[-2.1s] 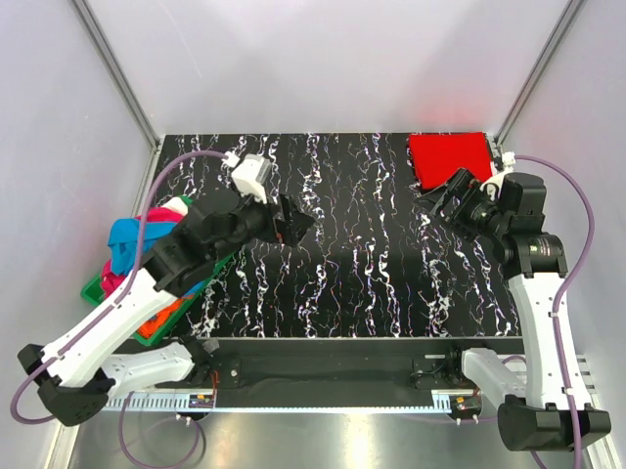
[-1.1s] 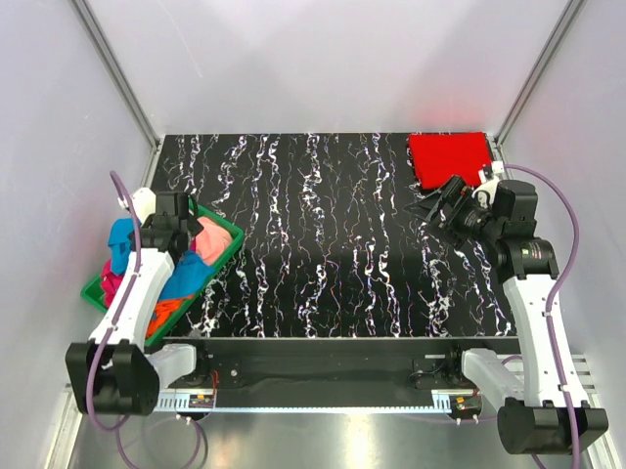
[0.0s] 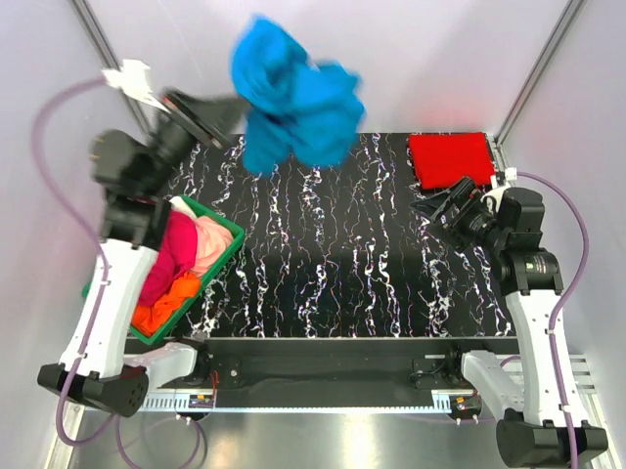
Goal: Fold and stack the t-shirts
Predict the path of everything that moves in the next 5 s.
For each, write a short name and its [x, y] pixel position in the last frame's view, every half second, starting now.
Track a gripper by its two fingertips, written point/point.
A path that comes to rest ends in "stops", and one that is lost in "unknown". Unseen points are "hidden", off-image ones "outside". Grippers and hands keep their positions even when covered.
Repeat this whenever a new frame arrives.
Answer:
blue t-shirt: [295, 102] [346, 238] [347, 239] [348, 239] [350, 237] [353, 235] [362, 208] [368, 232] [362, 268] [358, 272] [358, 272]
robot's left gripper: [247, 98]/[254, 97] [274, 250]/[291, 246] [279, 263]/[299, 259] [282, 264]/[301, 260] [289, 258]/[302, 255] [302, 224]/[302, 224] [277, 137]/[277, 137] [278, 200]/[278, 200] [291, 270]/[310, 272] [316, 214]/[326, 214] [314, 211]/[324, 212]
robot's right gripper: [412, 205]/[429, 226] [405, 218]/[421, 241] [400, 243]/[412, 257] [402, 266]/[410, 280] [397, 271]/[405, 283] [409, 243]/[409, 243] [486, 161]/[486, 161] [493, 162]/[493, 162] [455, 188]/[455, 188] [444, 206]/[444, 206] [440, 201]/[440, 201]

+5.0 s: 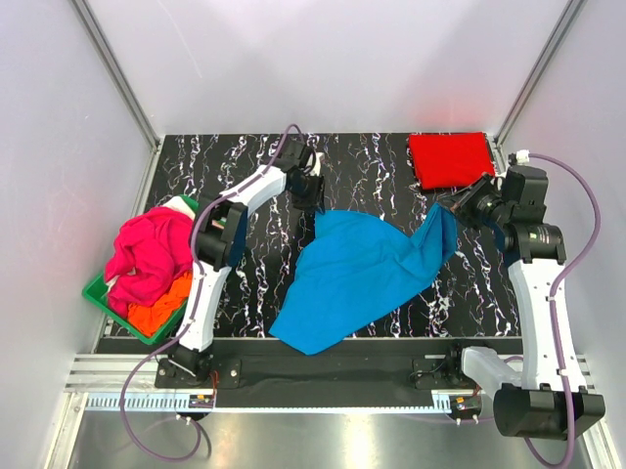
blue t-shirt: [358, 272] [358, 269] [356, 241] [361, 155] [385, 257] [372, 235] [356, 217] [364, 204] [399, 197] [366, 246] [352, 246]
robot's left gripper: [313, 212]/[323, 212] [320, 213]/[320, 213] [301, 142]/[301, 142] [201, 124]/[201, 124] [196, 146]/[196, 146] [256, 154]/[256, 154] [243, 154]/[243, 154] [233, 107]/[233, 107] [194, 144]/[194, 144] [209, 132]/[209, 132] [245, 162]/[245, 162]
robot's right gripper: [440, 201]/[440, 201] [439, 202]/[439, 202] [455, 135]/[455, 135] [551, 139]/[551, 139] [605, 125]/[605, 125] [451, 113]/[451, 113] [422, 122]/[422, 122] [469, 83]/[469, 83] [592, 146]/[592, 146] [533, 77]/[533, 77] [425, 131]/[425, 131]

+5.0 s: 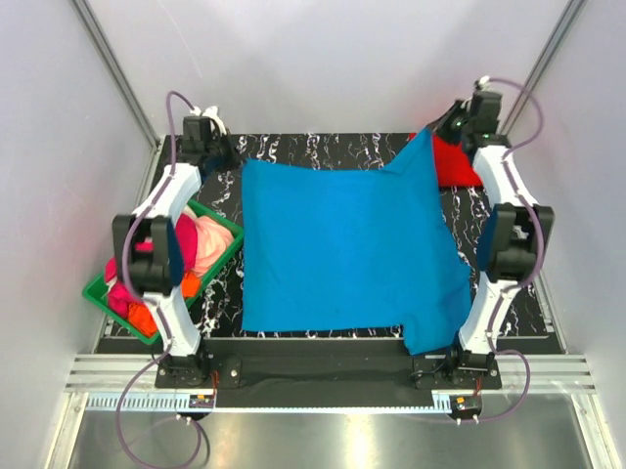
blue t-shirt: [352, 246] [350, 237] [348, 234] [360, 175] [360, 154] [395, 195] [361, 237] [348, 254] [347, 253] [347, 259] [347, 268]
robot's left gripper: [244, 161]/[244, 161] [249, 163]/[249, 163] [237, 159]/[237, 159] [233, 92]/[233, 92] [212, 96]/[212, 96] [176, 111]/[176, 111] [233, 129]/[233, 129] [244, 169]/[244, 169] [238, 166]/[238, 166] [239, 182]/[239, 182] [239, 198]/[239, 198]
robot's right gripper: [427, 128]/[427, 128] [417, 147]/[417, 147] [435, 146]/[435, 146] [497, 61]/[497, 61] [551, 62]/[551, 62] outside [478, 103]/[478, 103] [434, 153]/[434, 153] [442, 158]/[442, 158] [451, 194]/[451, 194] [456, 224]/[456, 224]

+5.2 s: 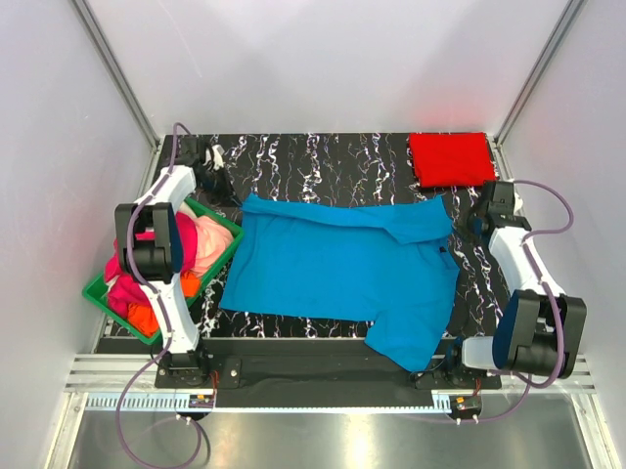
blue t-shirt: [347, 271] [347, 273] [347, 273] [347, 274] [348, 273] [354, 270] [371, 263] [371, 263] [371, 261] stops
robot's left gripper: [240, 204]/[240, 204] [240, 218]/[240, 218] [239, 222]/[239, 222] [231, 213]/[244, 211] [266, 207]/[276, 204] [273, 205]/[283, 203] [262, 205]/[273, 203] [261, 202]/[273, 201] [269, 200]/[269, 200] [265, 199]/[265, 199] [257, 198]/[268, 196]
robot's right gripper: [456, 231]/[456, 231] [450, 252]/[450, 252] [453, 249]/[453, 249] [438, 259]/[447, 269] [437, 218]/[448, 226] [450, 216]/[450, 216] [460, 206]/[465, 210] [463, 190]/[471, 195] [462, 202]/[463, 203] [467, 192]/[467, 192] [465, 188]/[469, 196]

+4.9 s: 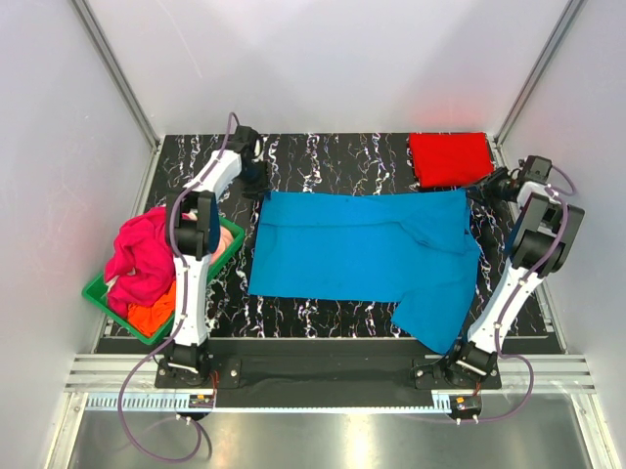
robot's left gripper: [259, 200]/[269, 198] [265, 189]/[277, 188] [271, 221]/[277, 221] [266, 224]/[275, 224] [264, 223]/[274, 223] [264, 223]/[274, 223] [261, 223]/[271, 223] [258, 221]/[269, 222] [254, 219]/[265, 220] [253, 212]/[264, 212] [258, 219]/[263, 219]
robot's right gripper: [464, 188]/[467, 194] [481, 199]/[484, 207] [465, 246]/[469, 254] [462, 249]/[465, 257] [460, 252]/[463, 258] [459, 248]/[462, 253] [461, 248]/[461, 248] [465, 244]/[465, 244] [458, 263]/[458, 263] [459, 258]/[459, 258] [459, 258]/[459, 258]

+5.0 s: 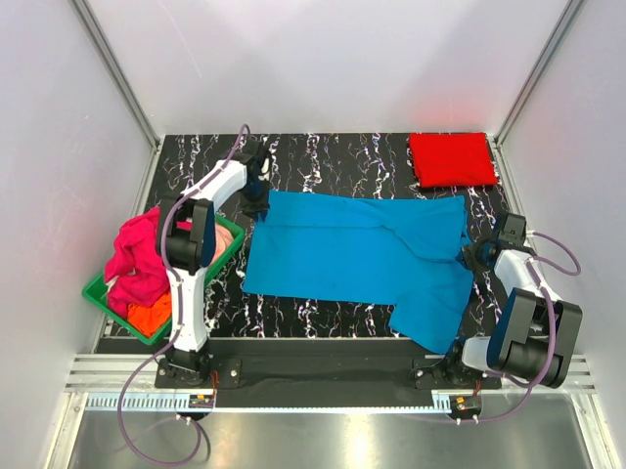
robot's left gripper: [258, 220]/[263, 220] [257, 222]/[263, 222] [260, 222]/[260, 222] [257, 220]/[257, 220] [254, 219]/[254, 219] [252, 214]/[252, 214] [251, 216]/[251, 216] [255, 202]/[263, 202] [266, 210]/[275, 211] [262, 208]/[271, 208] [261, 208]/[270, 208]
robot's right gripper: [459, 258]/[459, 258] [459, 258]/[459, 258] [460, 256]/[460, 256] [461, 258]/[461, 258] [459, 266]/[459, 266] [460, 261]/[460, 261] [458, 267]/[458, 267] [465, 242]/[469, 251] [464, 206]/[475, 214] [453, 205]/[467, 209] [463, 205]/[463, 205]

